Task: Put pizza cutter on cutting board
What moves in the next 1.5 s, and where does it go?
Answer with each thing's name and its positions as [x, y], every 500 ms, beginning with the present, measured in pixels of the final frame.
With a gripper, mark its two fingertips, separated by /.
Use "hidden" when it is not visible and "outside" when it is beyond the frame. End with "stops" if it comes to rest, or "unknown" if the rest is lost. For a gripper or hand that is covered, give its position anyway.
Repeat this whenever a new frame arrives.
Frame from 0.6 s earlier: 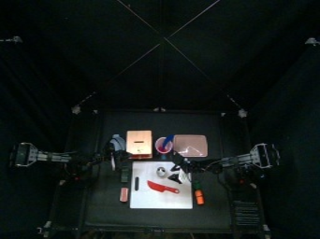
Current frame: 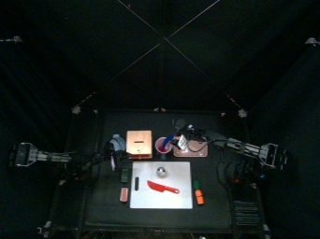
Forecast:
pizza cutter with blue handle and red wheel: [166, 143] [166, 143] [165, 144] [170, 153]
robot's right gripper: [170, 142]/[175, 134] [165, 141]/[171, 134] [166, 139]/[167, 137] [180, 148]/[181, 146]

